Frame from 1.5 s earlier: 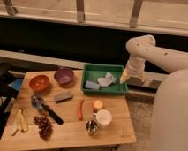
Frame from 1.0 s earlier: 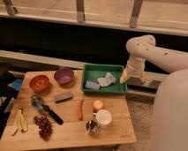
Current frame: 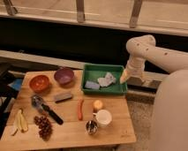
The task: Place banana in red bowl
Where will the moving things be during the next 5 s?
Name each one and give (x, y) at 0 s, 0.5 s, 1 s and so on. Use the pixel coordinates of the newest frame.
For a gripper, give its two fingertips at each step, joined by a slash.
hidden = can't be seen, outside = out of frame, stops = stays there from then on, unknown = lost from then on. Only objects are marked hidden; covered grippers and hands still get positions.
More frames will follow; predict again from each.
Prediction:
robot's right gripper: (124, 82)/(143, 81) (124, 82)/(143, 81) (122, 81)/(141, 79) (104, 76)/(122, 73) (97, 75)/(116, 71) (93, 78)/(111, 73) (74, 84)/(91, 76) (54, 92)/(71, 81) (53, 93)/(69, 81) (40, 93)/(56, 79) (19, 100)/(34, 83)

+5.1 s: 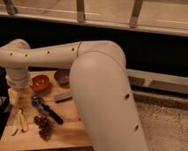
robot's right gripper: (16, 102)/(31, 84) (7, 110)/(21, 90) (4, 111)/(17, 91) outside/(12, 94) (4, 117)/(17, 97) (3, 118)/(15, 97) (1, 124)/(14, 103) (5, 131)/(19, 110) (6, 132)/(20, 112) (7, 131)/(21, 112) (10, 132)/(23, 114)

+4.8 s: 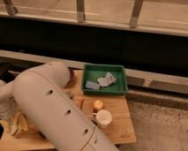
peeled banana: (20, 123) (18, 123) (16, 123) (15, 119) (18, 106) (24, 93) (32, 84) (34, 84) (33, 85) (33, 82) (33, 81)
black-handled metal utensil: hidden hidden hidden hidden hidden (49, 106) (56, 103) (58, 103) stops
blue cup: hidden hidden hidden hidden hidden (41, 104) (45, 101) (47, 101) stops
robot's right gripper: (8, 131)/(22, 112) (14, 129)/(22, 117) (17, 123)/(18, 121) (16, 117)/(17, 116) (19, 105)/(20, 104) (29, 92)/(30, 91) (38, 81)/(39, 80) (40, 82)/(41, 82) (40, 83)/(41, 82) (38, 80)/(39, 79) (39, 79)/(40, 79)

